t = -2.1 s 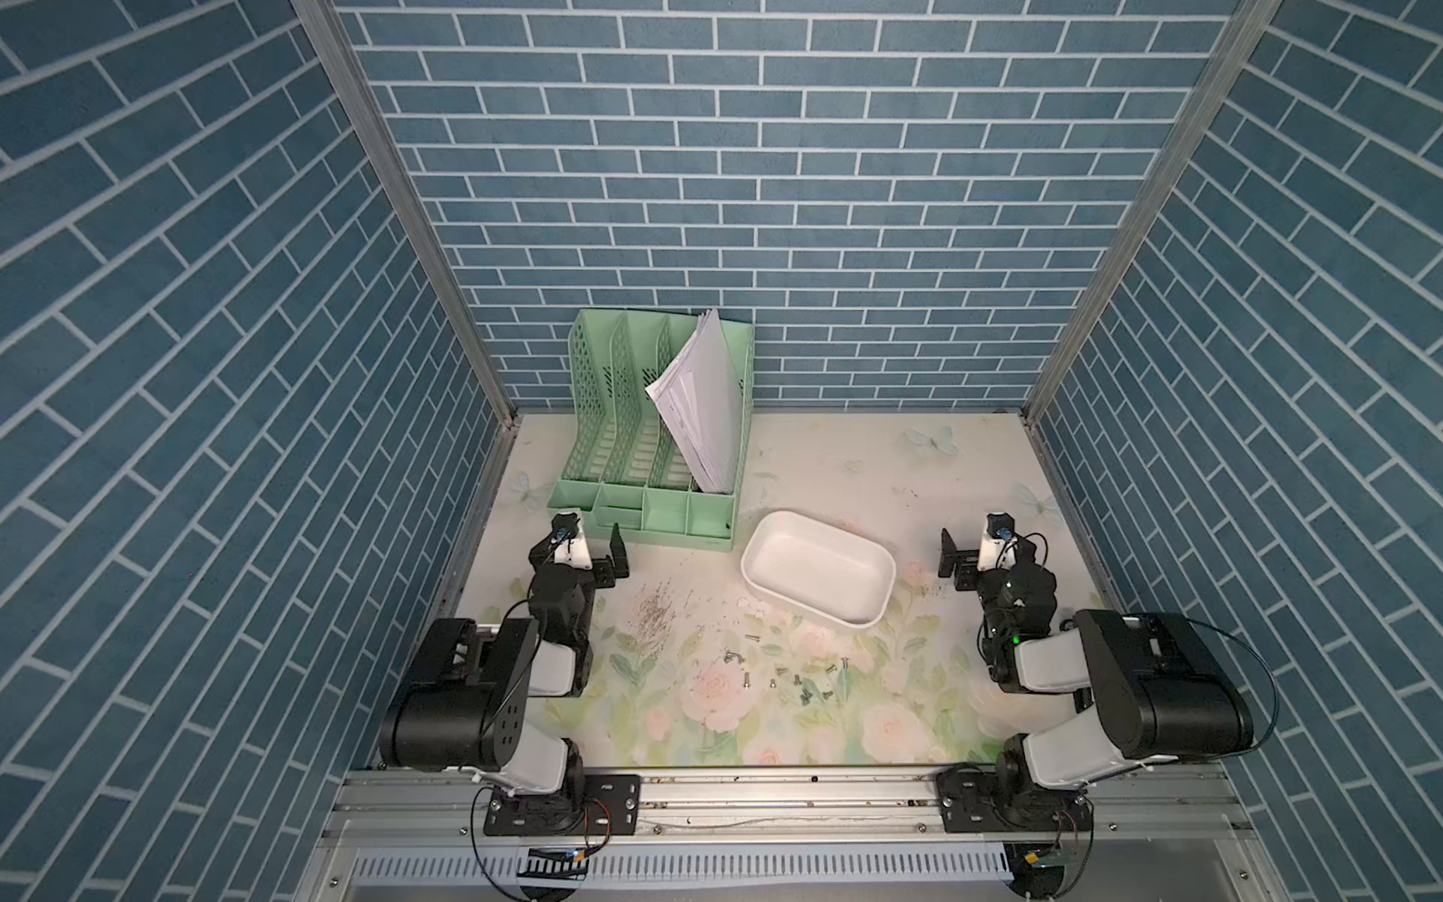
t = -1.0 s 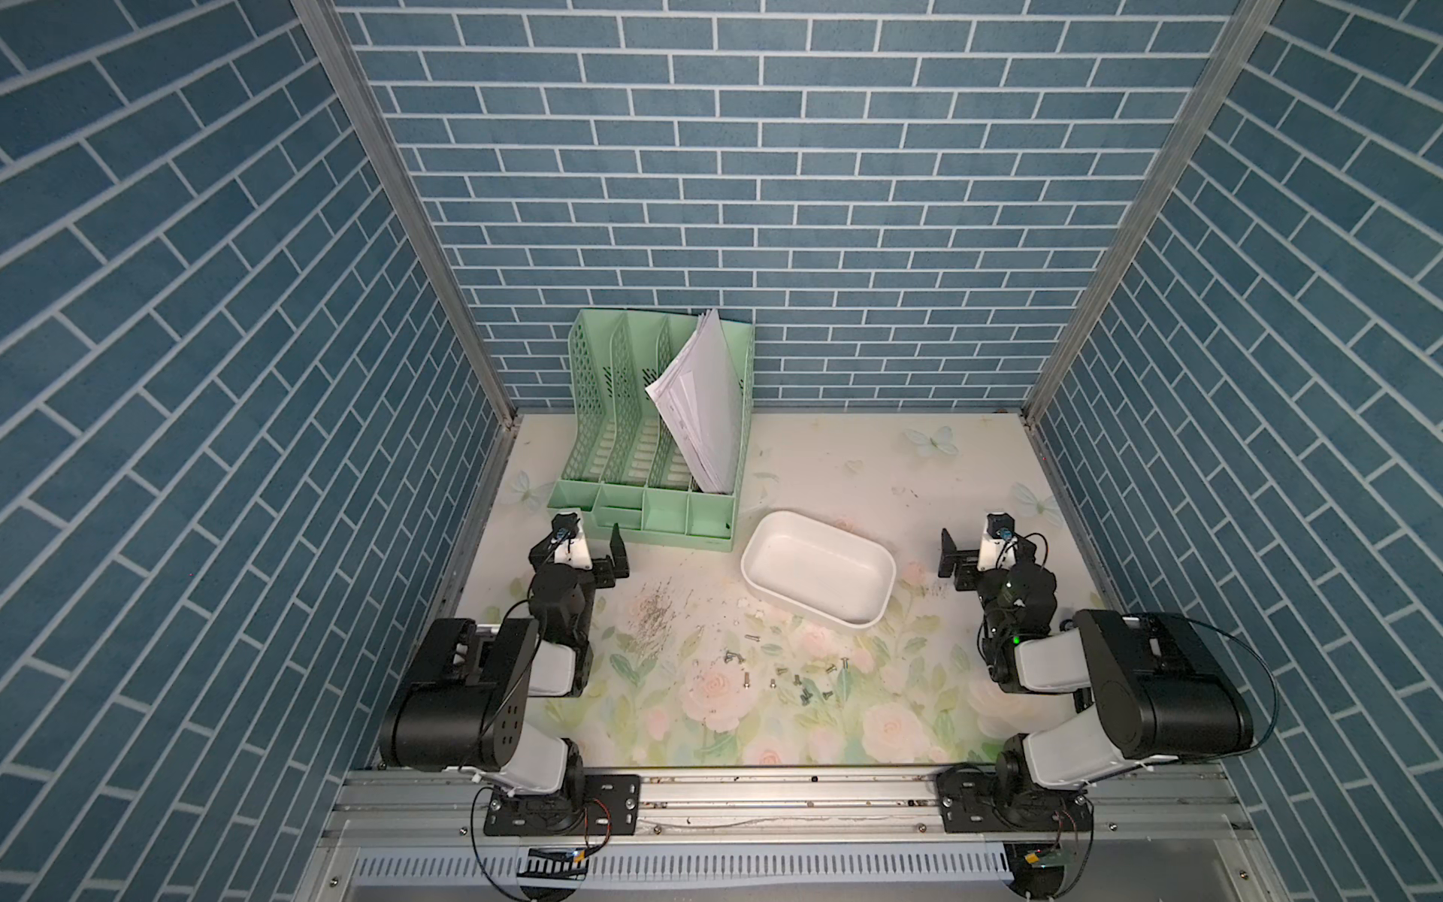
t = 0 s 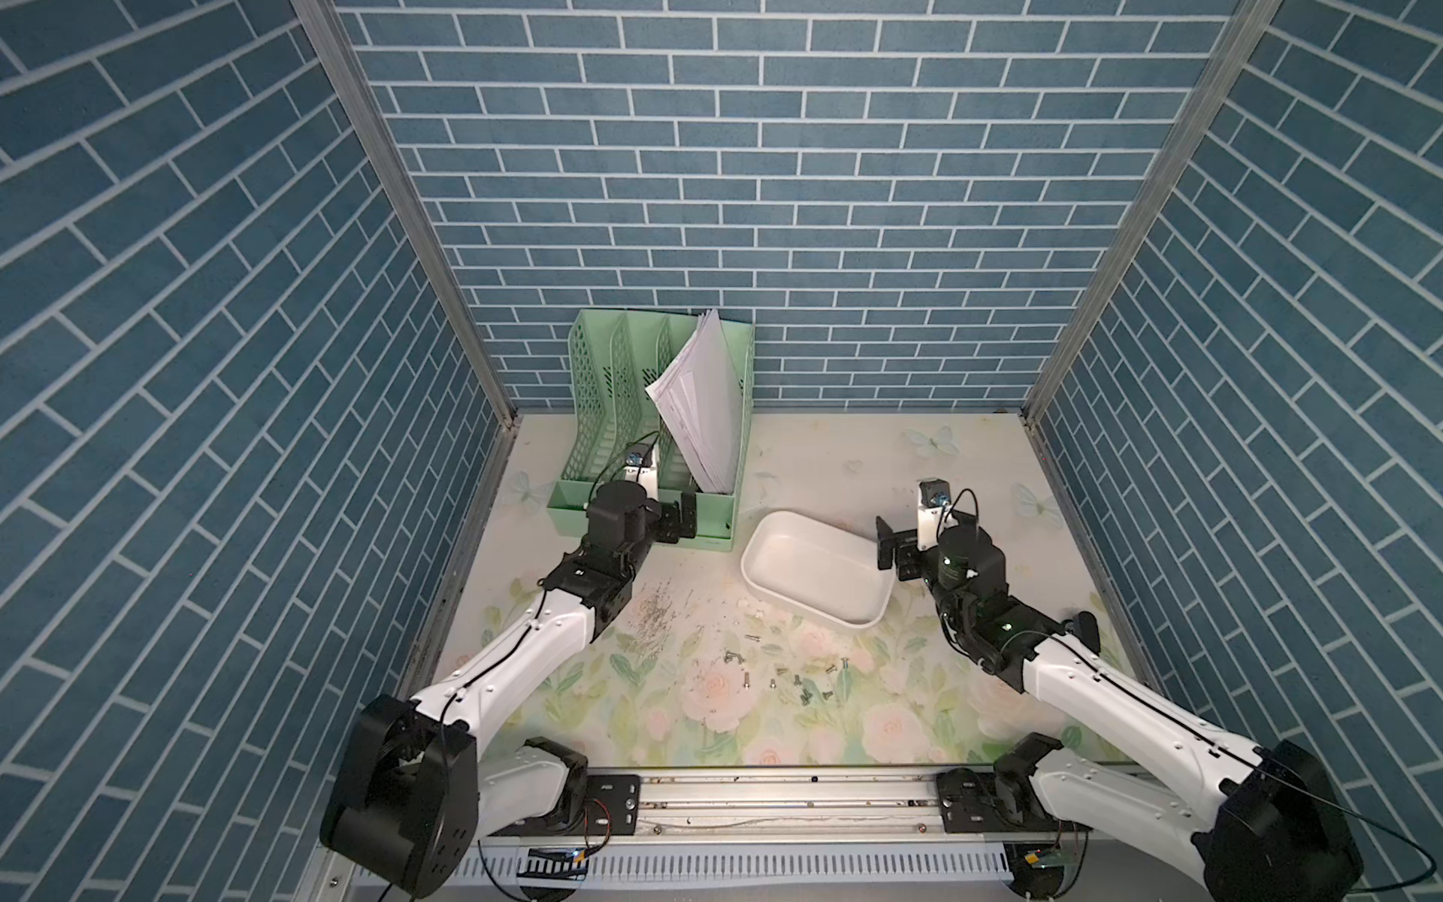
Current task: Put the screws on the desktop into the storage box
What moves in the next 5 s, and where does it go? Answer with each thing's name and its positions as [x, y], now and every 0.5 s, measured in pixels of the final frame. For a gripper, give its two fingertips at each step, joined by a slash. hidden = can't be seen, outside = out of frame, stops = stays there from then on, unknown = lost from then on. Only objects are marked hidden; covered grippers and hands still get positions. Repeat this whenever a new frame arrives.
robot's left gripper: [635, 482]/[693, 488] [670, 537]/[726, 547] [688, 561]/[740, 572] [691, 562]/[743, 575] [709, 560]/[759, 576] [730, 571]/[780, 588] [741, 576]/[773, 586] [748, 567]/[767, 572] [738, 545]/[756, 548] [732, 529]/[772, 537] [723, 510]/[773, 518]
robot's right gripper: [877, 521]/[938, 510] [826, 605]/[873, 589] [823, 641]/[856, 630] [833, 645]/[867, 634] [853, 614]/[895, 606] [890, 620]/[926, 621] [883, 618]/[907, 620] [868, 599]/[889, 601] [853, 572]/[873, 573] [844, 557]/[878, 558] [862, 543]/[904, 542]

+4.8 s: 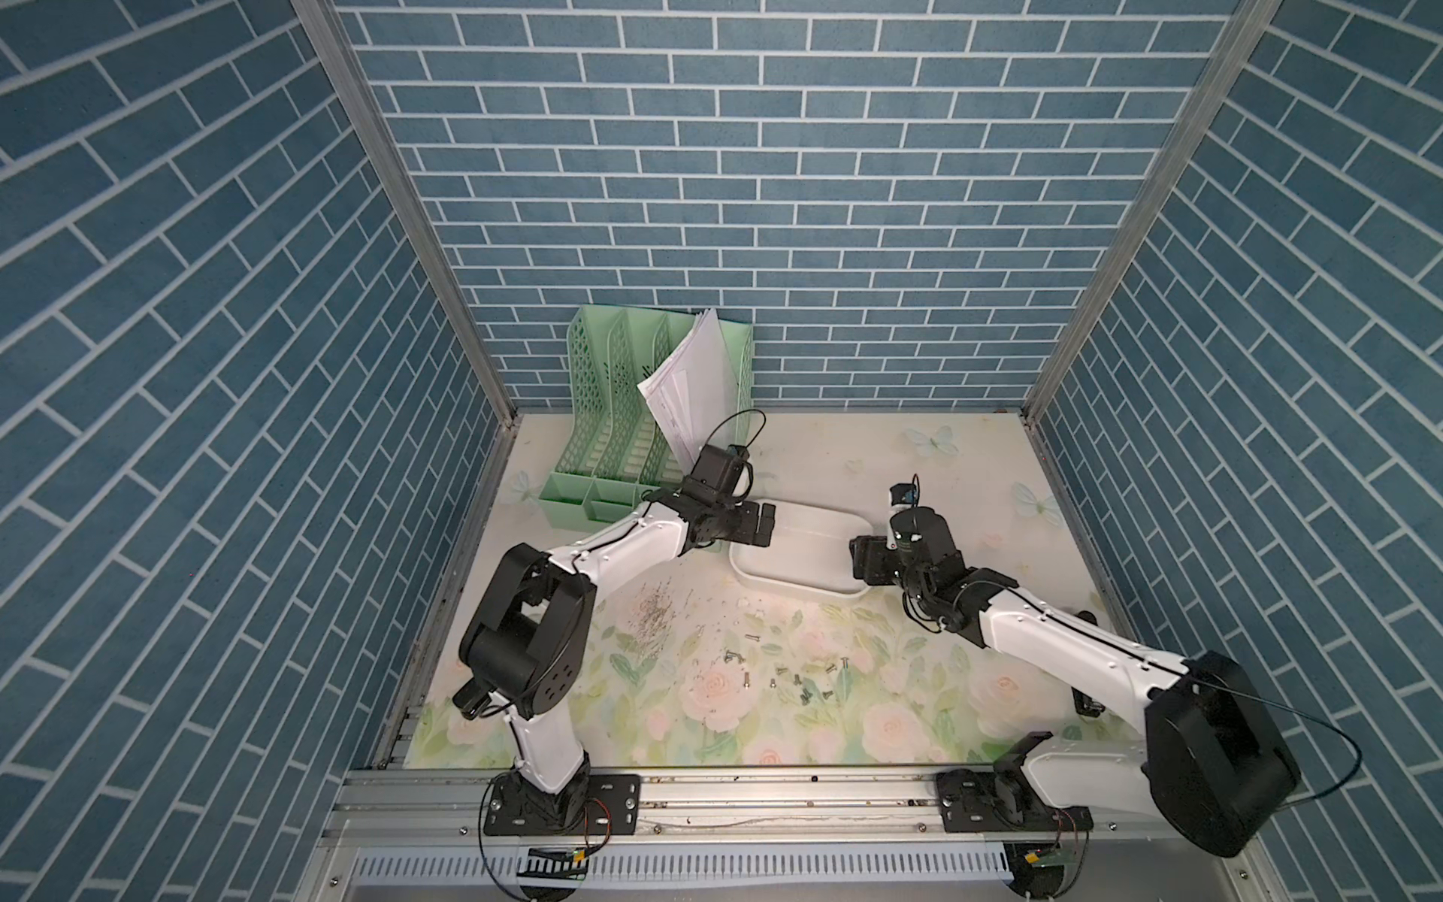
robot's left gripper: [723, 514]/[773, 523] [707, 521]/[760, 530] [677, 570]/[730, 579] [667, 586]/[721, 595] [667, 587]/[721, 596] [667, 588]/[721, 597] [667, 586]/[721, 596] [669, 584]/[722, 593] [678, 580]/[730, 589] [676, 583]/[728, 591] [669, 590]/[723, 597]
robot's right gripper: [852, 543]/[892, 543] [863, 576]/[900, 571] [847, 636]/[876, 627] [842, 657]/[866, 648] [838, 660]/[859, 653] [840, 663]/[856, 657] [840, 660]/[851, 655] [841, 657]/[848, 654] [832, 636]/[840, 633] [831, 569]/[839, 567] [809, 566]/[847, 552]

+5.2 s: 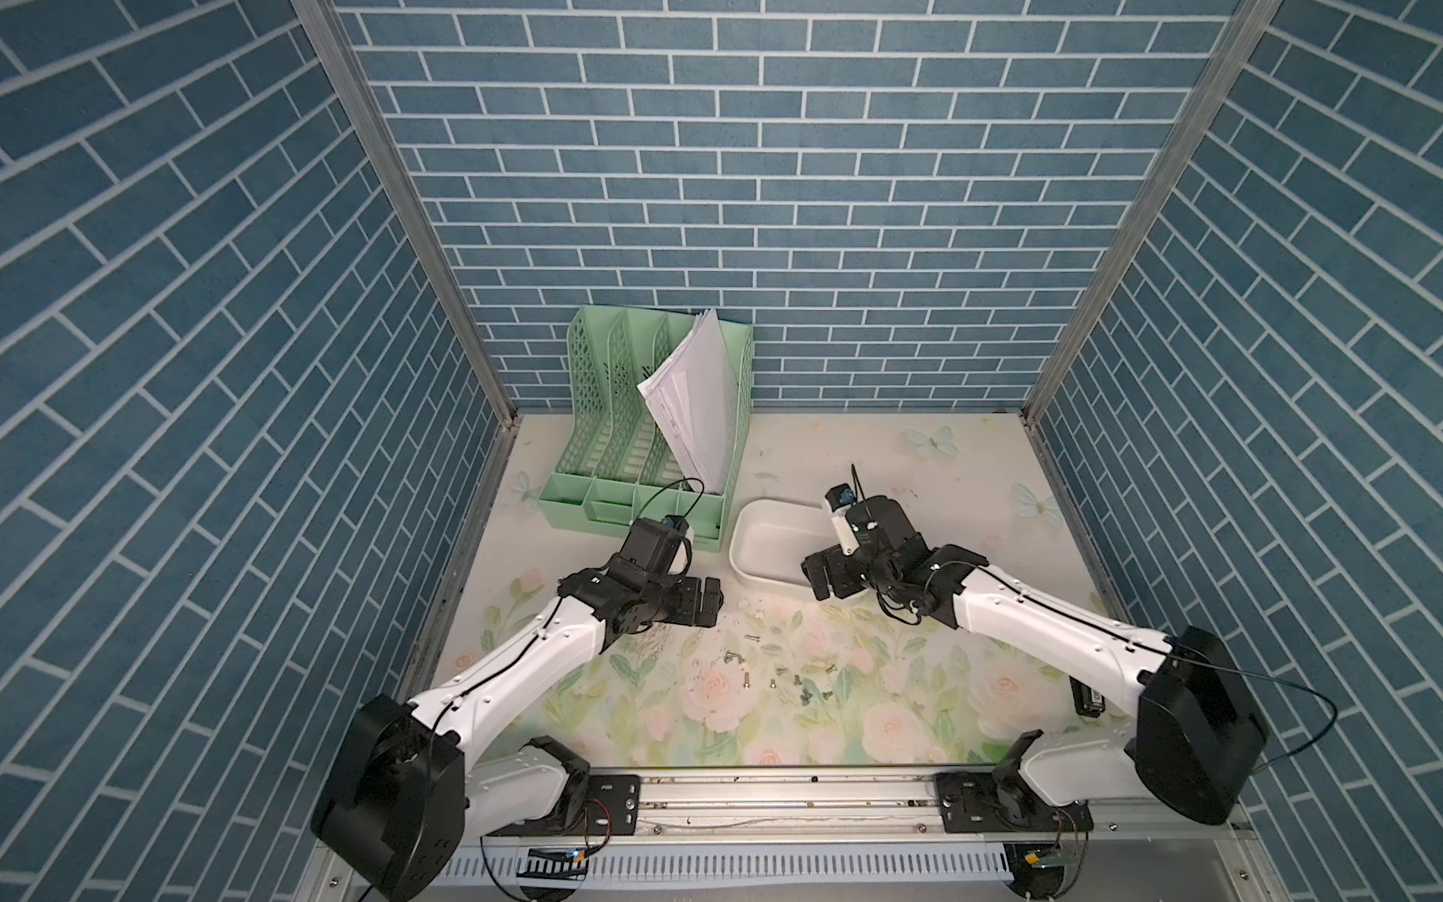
robot's left gripper: [668, 594]/[721, 600] [690, 617]/[731, 624] [712, 637]/[737, 643] [718, 643]/[739, 648] [719, 646]/[740, 652] [719, 649]/[737, 655] [719, 650]/[735, 655] [723, 648]/[736, 652] [729, 646]/[737, 649] [732, 645]/[735, 646] [737, 637]/[738, 637]
robot's right gripper: [802, 567]/[852, 546] [814, 615]/[861, 586] [827, 629]/[874, 601] stops

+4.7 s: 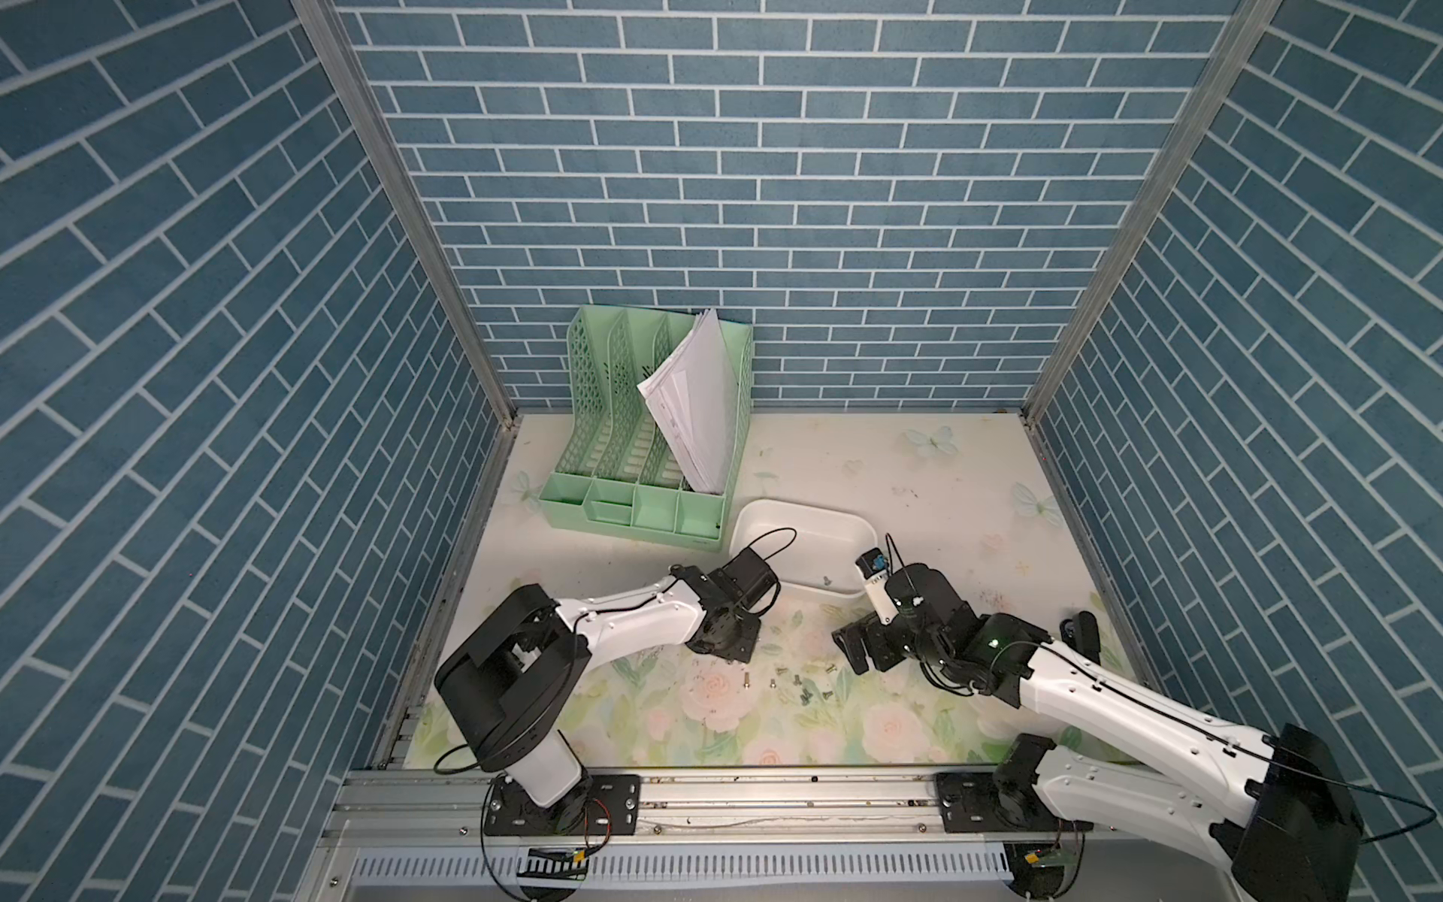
robot's left gripper: [732, 644]/[734, 644] [742, 629]/[744, 630] [766, 586]/[767, 586] [771, 556]/[787, 560] [743, 546]/[796, 559] [707, 575]/[762, 590] [677, 612]/[732, 623] stops
robot's right gripper: [834, 636]/[882, 608] [837, 629]/[886, 603] [843, 623]/[894, 600] [844, 623]/[896, 601] [839, 636]/[889, 615] [828, 667]/[870, 645] [827, 675]/[856, 658] [825, 672]/[846, 659] [825, 672]/[840, 663] [826, 670]/[835, 665] [816, 645]/[824, 640]

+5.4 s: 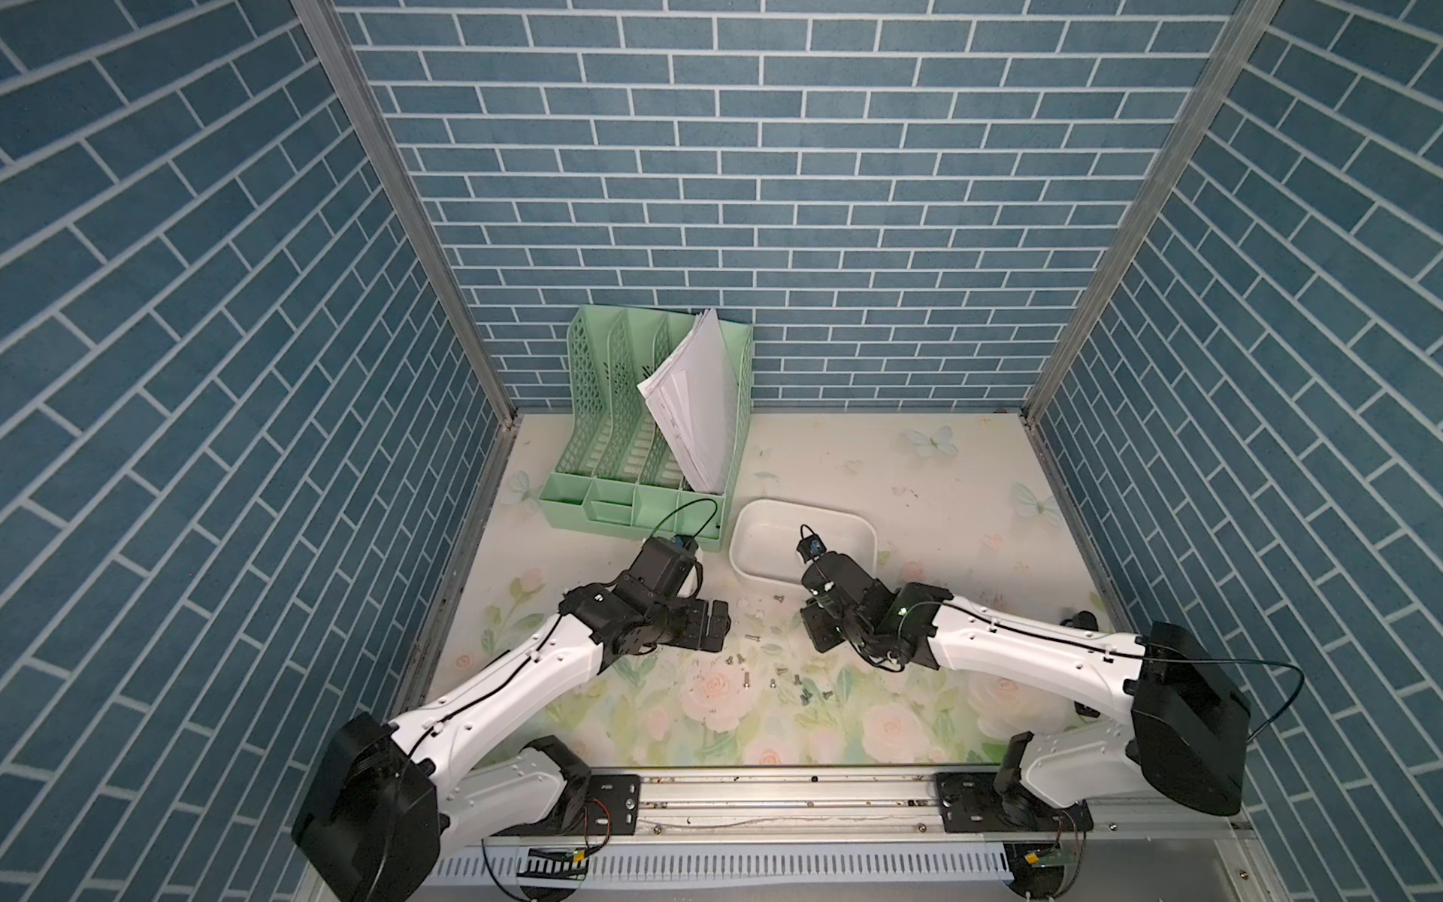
robot's left gripper: [674, 617]/[729, 625] [676, 629]/[727, 636] [699, 643]/[736, 650] [711, 649]/[736, 655] [716, 657]/[737, 663] [721, 660]/[737, 665] [727, 661]/[736, 664] [728, 661]/[735, 663] [742, 633]/[748, 635] [762, 554]/[768, 555] [740, 535]/[788, 547]
robot's right gripper: [808, 609]/[819, 604] [800, 628]/[835, 607] [802, 656]/[846, 623] [810, 658]/[852, 624] [812, 660]/[855, 627] [813, 662]/[856, 629] [814, 663]/[856, 630] [817, 660]/[860, 628] [823, 649]/[867, 619] [828, 641]/[873, 613] [833, 644]/[881, 619]

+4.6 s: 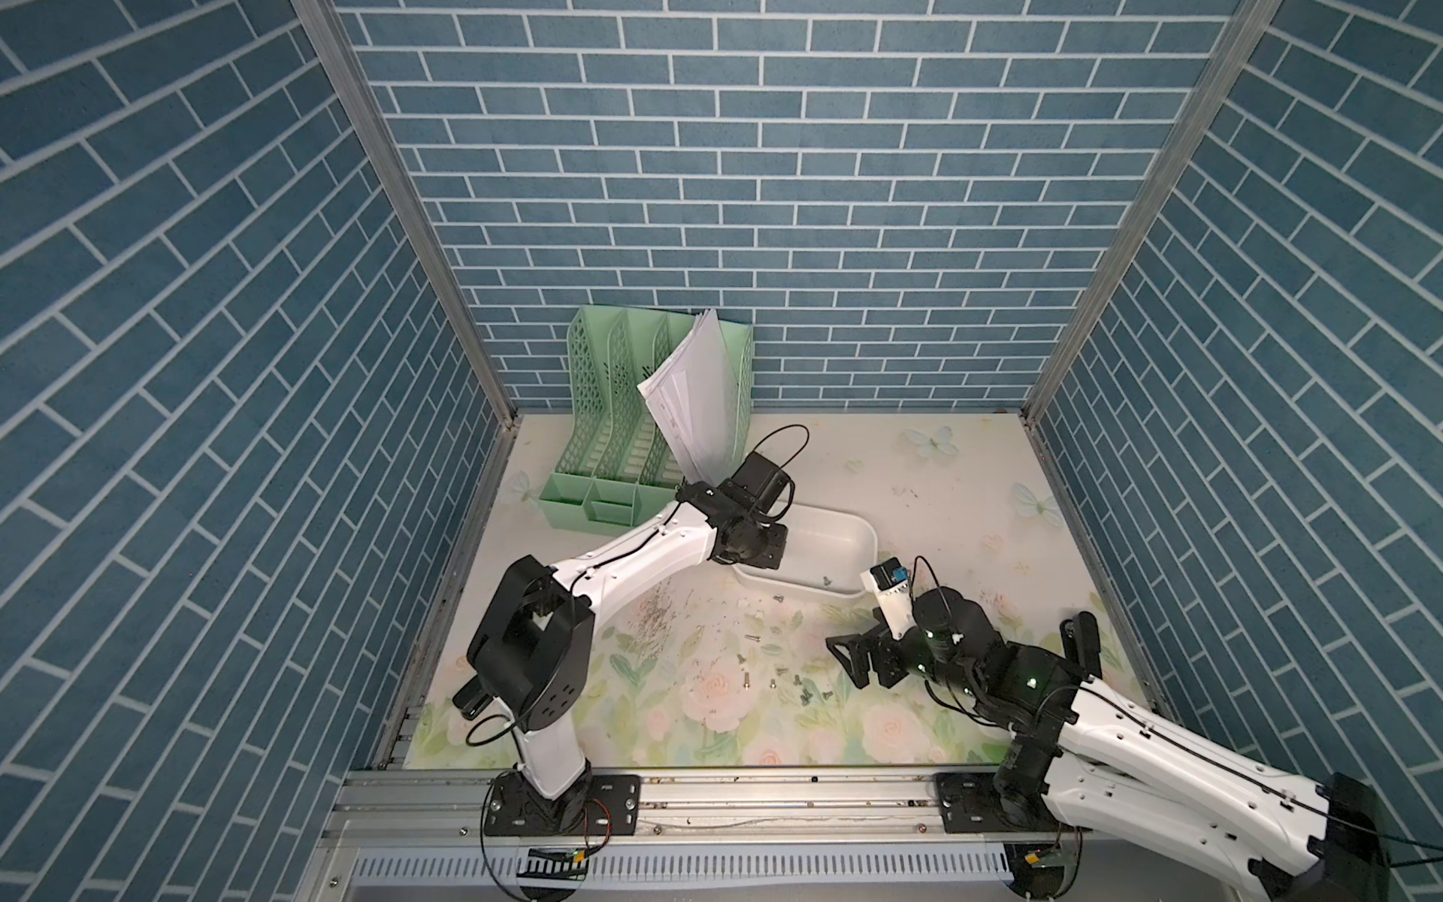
robot's left gripper: [764, 550]/[770, 551] [733, 537]/[786, 549] [689, 576]/[745, 586] [672, 611]/[728, 617] [678, 623]/[732, 630] stops
robot's right gripper: [828, 641]/[874, 613] [831, 647]/[881, 622] [826, 677]/[868, 652] [823, 691]/[852, 671] [820, 697]/[843, 681] [820, 699]/[836, 688] [821, 696]/[831, 690] [819, 676]/[828, 670] [837, 603]/[846, 598] [831, 572]/[859, 560] [826, 588]/[869, 567]

